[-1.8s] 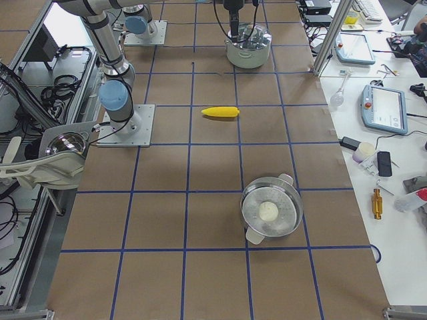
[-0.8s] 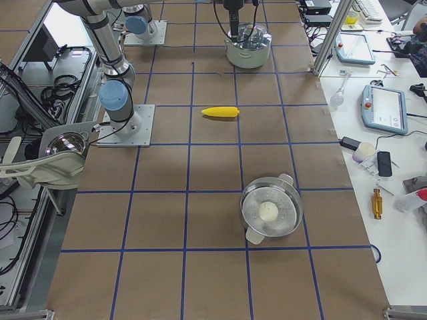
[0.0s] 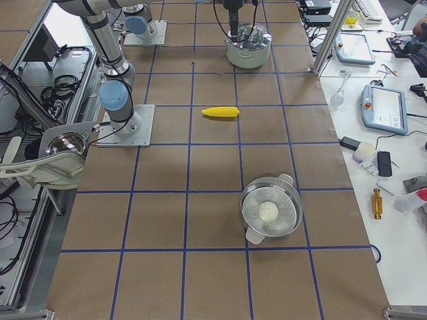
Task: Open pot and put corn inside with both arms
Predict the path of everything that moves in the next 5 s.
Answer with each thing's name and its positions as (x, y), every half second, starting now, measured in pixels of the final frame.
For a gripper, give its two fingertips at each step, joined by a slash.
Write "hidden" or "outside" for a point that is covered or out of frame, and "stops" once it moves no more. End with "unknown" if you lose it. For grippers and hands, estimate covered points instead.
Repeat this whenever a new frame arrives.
glass pot lid: (250, 35) (250, 35) (250, 35) (250, 35) (250, 35) (250, 35) (250, 35) (250, 35) (251, 33) (253, 20) (250, 8)
robot's left gripper: outside outside outside/(245, 4) (244, 17)/(248, 26) (248, 25)/(252, 34) (250, 28)/(253, 35) (250, 29)/(253, 35) (250, 29)/(252, 34) (251, 27)/(253, 31) (251, 16)/(253, 21) (249, 3)/(250, 7)
robot's right gripper: (234, 28)/(235, 41) (234, 28)/(235, 41) (234, 28)/(234, 41) (234, 28)/(234, 41) (234, 28)/(234, 41) (234, 28)/(234, 41) (234, 28)/(234, 41) (234, 28)/(234, 41) (234, 28)/(234, 41) (234, 28)/(234, 41) (235, 38)/(235, 51)

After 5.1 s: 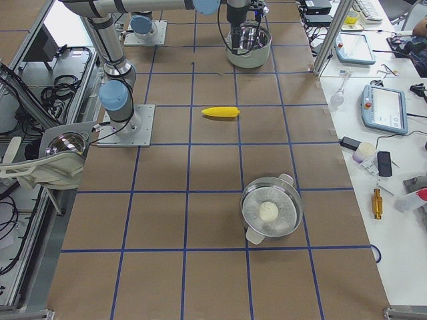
yellow corn cob: (221, 112) (221, 112) (221, 112) (221, 112) (220, 111) (226, 103) (238, 87) (243, 68) (248, 49) (252, 30) (251, 33)
glass pot lid: (250, 7) (245, 8) (244, 10) (243, 12) (243, 15) (243, 16) (243, 16) (240, 18) (238, 20) stops
robot's left gripper: (248, 2)/(250, 6) outside/(246, 3) (245, 5)/(245, 9) (244, 9)/(244, 13) (244, 12)/(244, 16) (244, 13)/(244, 17) (244, 14)/(244, 17) (242, 14)/(242, 17) (237, 16)/(237, 19) (237, 11)/(237, 18) (237, 1)/(238, 8)
robot's right gripper: (234, 41)/(234, 54) (231, 73)/(231, 86) (229, 101)/(229, 114) (228, 105)/(227, 118) (226, 109)/(226, 118) (230, 108)/(230, 114) (244, 87)/(245, 92) (257, 60)/(257, 65) (261, 40)/(260, 44) (257, 32)/(256, 36) (256, 32)/(255, 37)

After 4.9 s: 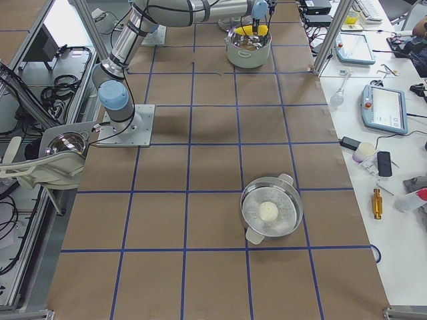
yellow corn cob: (252, 30) (250, 44) stops
robot's left gripper: (238, 3)/(238, 10) outside/(237, 1) outside outside outside outside outside outside outside outside outside
robot's right gripper: (256, 32)/(256, 36) (255, 31)/(253, 41) (254, 21)/(254, 31) (252, 19)/(252, 30) (238, 22)/(239, 34) (228, 25)/(230, 37) stops

